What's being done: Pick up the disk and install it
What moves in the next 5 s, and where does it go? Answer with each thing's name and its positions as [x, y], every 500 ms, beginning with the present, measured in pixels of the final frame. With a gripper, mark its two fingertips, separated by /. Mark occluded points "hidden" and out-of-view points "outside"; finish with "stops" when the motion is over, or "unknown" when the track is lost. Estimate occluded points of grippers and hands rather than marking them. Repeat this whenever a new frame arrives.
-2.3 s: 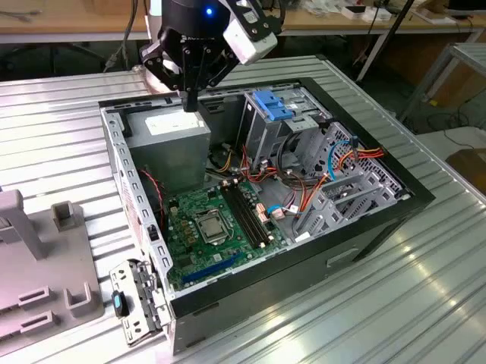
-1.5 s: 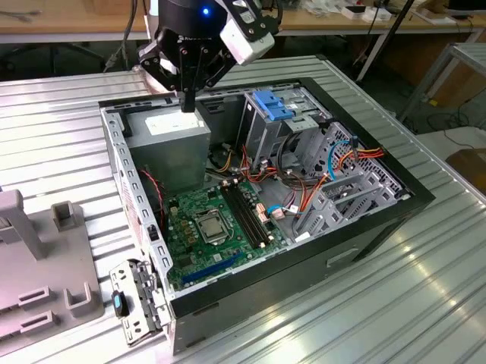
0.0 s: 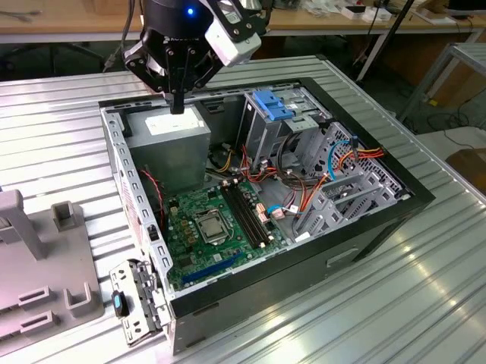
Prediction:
gripper: [181, 112]/[180, 112] [178, 112]/[178, 112] [177, 112]/[176, 112] [175, 113]/[174, 113] [172, 113]/[172, 113] [171, 113]/[170, 113] [167, 114]/[167, 114] [165, 114]/[165, 114] [163, 114]/[163, 114] [161, 115]/[161, 115] [158, 115]/[158, 115]

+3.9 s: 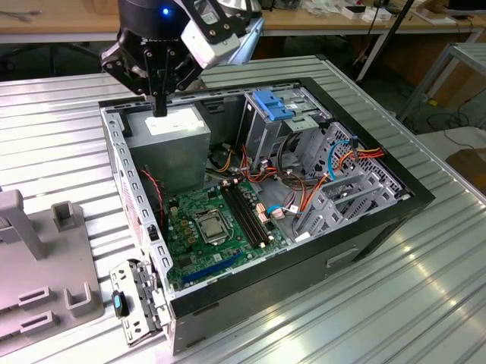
gripper: [164, 114]/[163, 114] [162, 115]/[161, 115] [159, 115]/[158, 115] [154, 116]/[154, 116] [151, 116]/[151, 116] [149, 117]/[149, 117] [147, 117]/[147, 117] [144, 118]/[144, 118] [139, 118]/[139, 119] [131, 120]/[131, 120] [113, 123]/[113, 123]

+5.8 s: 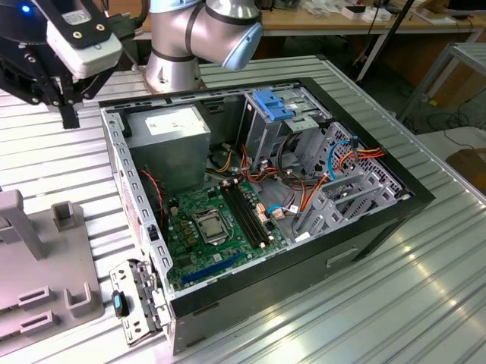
gripper: [80, 126]/[80, 126] [67, 128]/[66, 128] [56, 130]/[56, 130] [41, 132]/[40, 132] [17, 136]/[17, 136] [2, 138]/[2, 138] outside outside outside outside outside

